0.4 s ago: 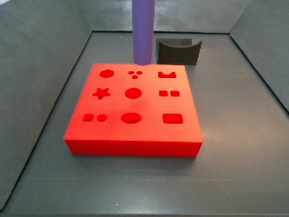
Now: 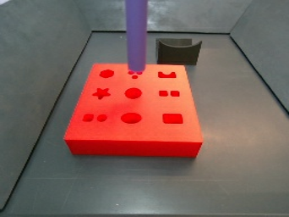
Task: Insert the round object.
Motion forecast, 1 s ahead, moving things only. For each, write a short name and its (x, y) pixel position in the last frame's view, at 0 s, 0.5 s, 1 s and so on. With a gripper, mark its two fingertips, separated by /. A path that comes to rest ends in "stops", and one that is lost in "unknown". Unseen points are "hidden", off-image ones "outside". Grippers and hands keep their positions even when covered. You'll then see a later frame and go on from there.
purple cylinder: (136, 28) (131, 50) (129, 56)
robot gripper: outside (116, 19)/(143, 18) (113, 26)/(140, 25)

